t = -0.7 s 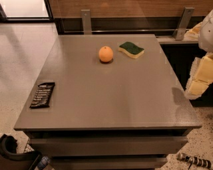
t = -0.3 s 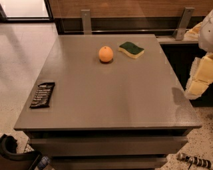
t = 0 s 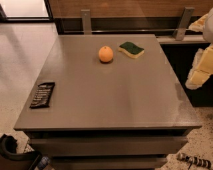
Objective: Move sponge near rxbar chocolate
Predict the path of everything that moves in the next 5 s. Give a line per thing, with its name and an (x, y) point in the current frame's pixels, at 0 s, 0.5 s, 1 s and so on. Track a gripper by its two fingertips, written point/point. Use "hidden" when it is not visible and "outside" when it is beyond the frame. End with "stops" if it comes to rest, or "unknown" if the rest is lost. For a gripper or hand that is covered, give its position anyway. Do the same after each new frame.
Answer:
white and yellow robot gripper: (189, 86)/(190, 28) (187, 61)/(199, 9) (180, 51)/(198, 7) (170, 49)/(192, 12) (161, 49)/(182, 18) (151, 51)/(170, 24) (142, 53)/(158, 31) (136, 57)/(151, 37) (131, 59)/(144, 41) (128, 58)/(139, 44) (127, 55)/(135, 45)

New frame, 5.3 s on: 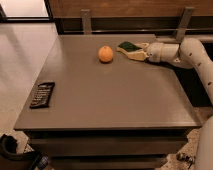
green and yellow sponge: (129, 49) (130, 48) (133, 44) (141, 37) (146, 34) (135, 43) (119, 57) (95, 72) (71, 87) (68, 88) (64, 90)
white and yellow robot gripper: (127, 55)/(135, 45) (127, 54)/(135, 44) (130, 50)/(139, 40) (138, 44)/(147, 32) (143, 42)/(152, 28) (133, 53)/(141, 36) (117, 68)/(125, 48) (95, 83)/(100, 63) (72, 98)/(75, 77) (68, 99)/(71, 79) (65, 100)/(68, 80)

